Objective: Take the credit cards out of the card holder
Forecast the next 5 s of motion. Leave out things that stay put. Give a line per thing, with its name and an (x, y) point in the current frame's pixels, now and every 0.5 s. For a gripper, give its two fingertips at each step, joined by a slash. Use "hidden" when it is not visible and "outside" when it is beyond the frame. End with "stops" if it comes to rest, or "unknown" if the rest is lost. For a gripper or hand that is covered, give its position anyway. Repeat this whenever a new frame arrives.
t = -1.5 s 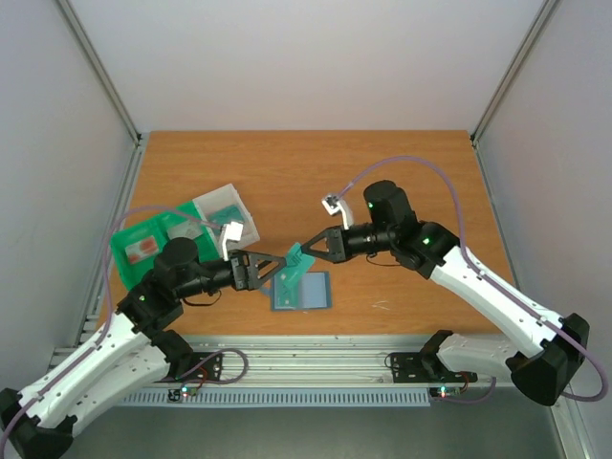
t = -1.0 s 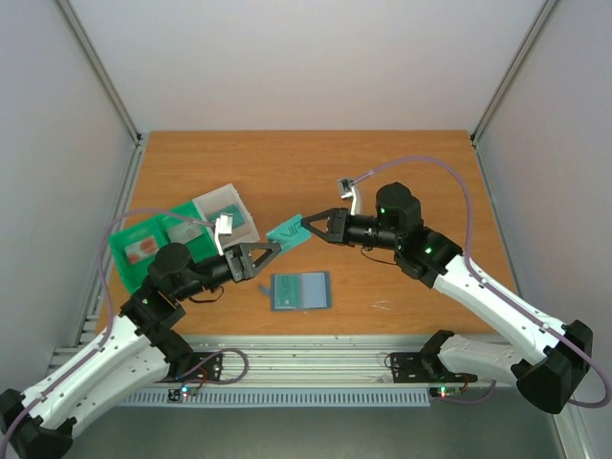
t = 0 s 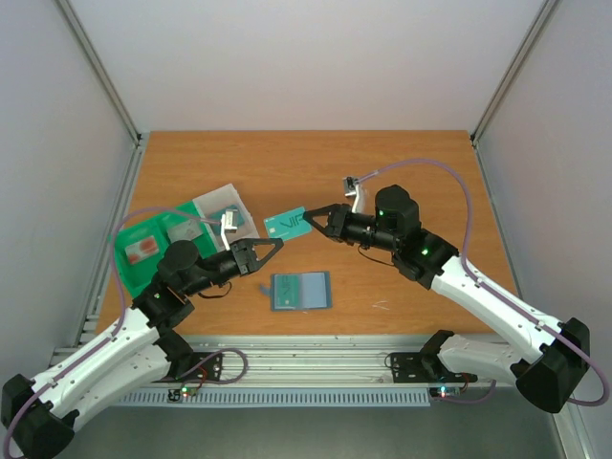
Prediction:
teal VIP card: (288, 224) (265, 221) (242, 219) (224, 217) stops
robot's left gripper: (283, 244)/(283, 244) (276, 237)/(276, 237) (251, 225)/(251, 225) (228, 221)/(228, 221) (230, 220)/(230, 220) (230, 215)/(231, 215) (229, 215)/(231, 214) (221, 216)/(232, 208) (213, 215)/(229, 204) (219, 219)/(232, 211) (241, 255)/(251, 250)
robot's right gripper: (305, 218)/(305, 217) (313, 231)/(330, 224) (321, 244)/(347, 232) (321, 252)/(347, 241) (319, 251)/(345, 239) (318, 251)/(344, 239) (318, 252)/(344, 239) (318, 253)/(343, 240) (317, 253)/(343, 241) (320, 261)/(331, 256) (301, 277)/(308, 273)

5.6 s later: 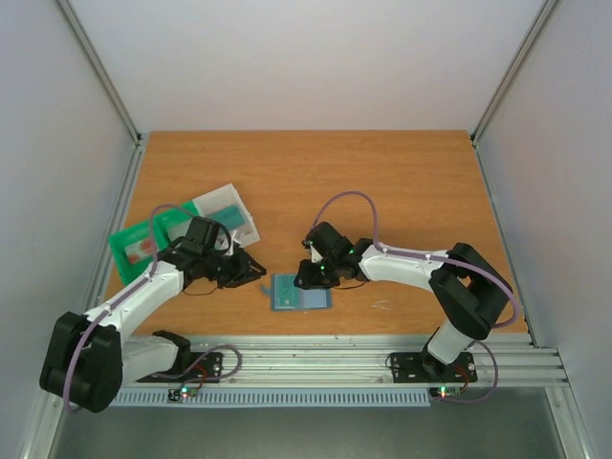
teal VIP card: (287, 291) (287, 291) (289, 291) (291, 291) (292, 291) (294, 290) (296, 290) (298, 289) (309, 286) (315, 275) (309, 253)
robot's left gripper: (264, 275)/(268, 272) (279, 282)/(280, 281) (282, 287)/(282, 287) (281, 287)/(281, 287) (282, 288)/(282, 288) (280, 287)/(280, 287) (280, 287)/(280, 287) (278, 287)/(278, 287) (278, 287)/(278, 287) (270, 290)/(275, 286) (262, 263)/(277, 253)
robot's right gripper: (295, 287)/(301, 284) (295, 288)/(300, 286) (298, 290)/(302, 288) (300, 287)/(304, 286) (300, 286)/(301, 285) (307, 285)/(307, 285) (301, 284)/(305, 284) (302, 281)/(302, 281) (314, 279)/(314, 279) (327, 270)/(327, 270) (321, 252)/(321, 252)

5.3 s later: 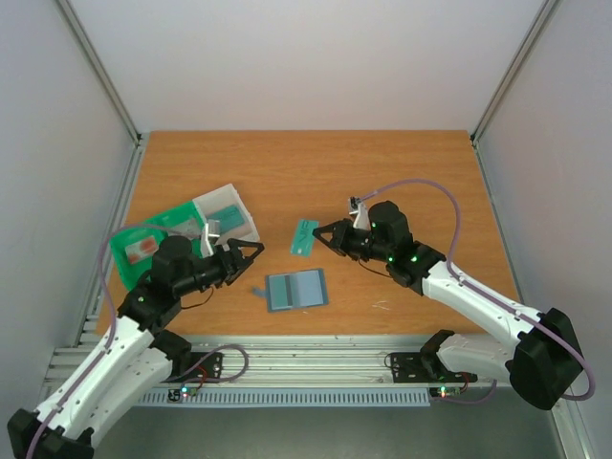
teal VIP card: (304, 237) (297, 219) (289, 220) (290, 227) (291, 234) (291, 256) (293, 272) (296, 266) (293, 253) (290, 244) (286, 244)
robot's left gripper: (255, 259)/(265, 248) (256, 250)/(258, 236) (269, 238)/(269, 228) (273, 235)/(273, 234) (273, 238)/(273, 238) (273, 259)/(273, 259) (275, 275)/(275, 275) (268, 268)/(272, 273) (268, 263)/(274, 261) (274, 250)/(274, 249) (273, 250)/(273, 250)
robot's right gripper: (314, 234)/(314, 234) (308, 218)/(308, 218) (299, 218)/(299, 218) (295, 219)/(295, 219) (303, 238)/(308, 237) (310, 255)/(317, 244) (305, 272)/(307, 263) (306, 263)/(306, 263) (306, 243)/(306, 243) (304, 242)/(304, 242) (304, 246)/(308, 244)

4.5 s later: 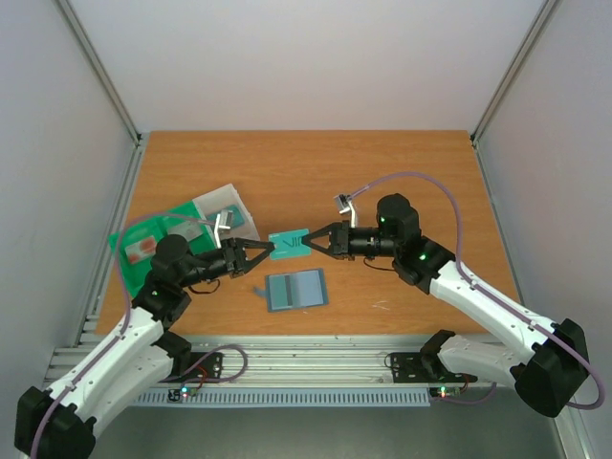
teal VIP card: (290, 244) (285, 244) (269, 234) (243, 217) (222, 211) (217, 213) (221, 216) (222, 217) stops
robot's left gripper: (274, 250)/(274, 249) (273, 250)/(273, 250) (264, 238)/(264, 238) (235, 221)/(235, 221) (218, 209)/(218, 209) (215, 207)/(215, 207) (218, 208)/(218, 208) (219, 208)/(221, 207) (216, 210)/(222, 205) (212, 210)/(223, 202) (203, 205)/(217, 195)
robot's right gripper: (303, 242)/(303, 242) (304, 247)/(309, 244) (309, 248)/(329, 236) (309, 255)/(331, 242) (313, 256)/(337, 242) (314, 254)/(338, 240) (317, 251)/(341, 237) (317, 251)/(341, 237) (317, 251)/(341, 237) (317, 253)/(342, 239) (316, 256)/(340, 244)

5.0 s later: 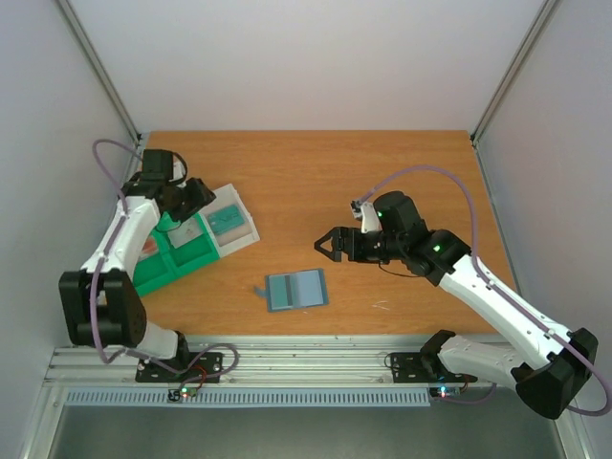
robot's left gripper: (203, 205)/(217, 195) (220, 243)/(233, 235) (241, 264)/(254, 257) (253, 273)/(263, 266) (257, 275)/(266, 268) (262, 277)/(271, 270) (269, 279)/(276, 271) (273, 277)/(279, 271) (275, 278)/(279, 273) stops
robot's right gripper: (316, 255)/(340, 242) (313, 264)/(323, 260) (297, 282)/(304, 279) (290, 288)/(294, 286) (291, 290)/(294, 289) (293, 289)/(293, 289) (293, 290)/(293, 290) (293, 290)/(293, 290) (293, 289)/(293, 289) (293, 289)/(294, 289) (306, 285)/(314, 280)

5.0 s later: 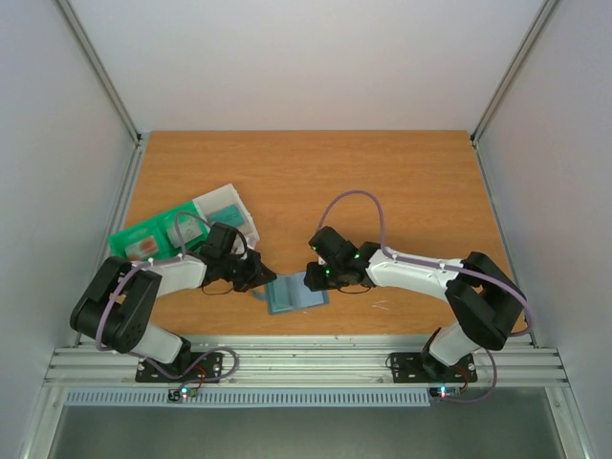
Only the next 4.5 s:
robot's left gripper: (279, 277)/(279, 277) (277, 279)/(281, 275) (294, 283)/(299, 278) (295, 281)/(301, 277) (288, 281)/(295, 278) (286, 286)/(293, 282) (289, 284)/(294, 282) (292, 284)/(292, 284) stops
robot's right gripper: (306, 284)/(314, 280) (315, 293)/(325, 287) (311, 296)/(319, 292) (316, 291)/(324, 287) (310, 291)/(314, 289) (302, 290)/(306, 288) stops

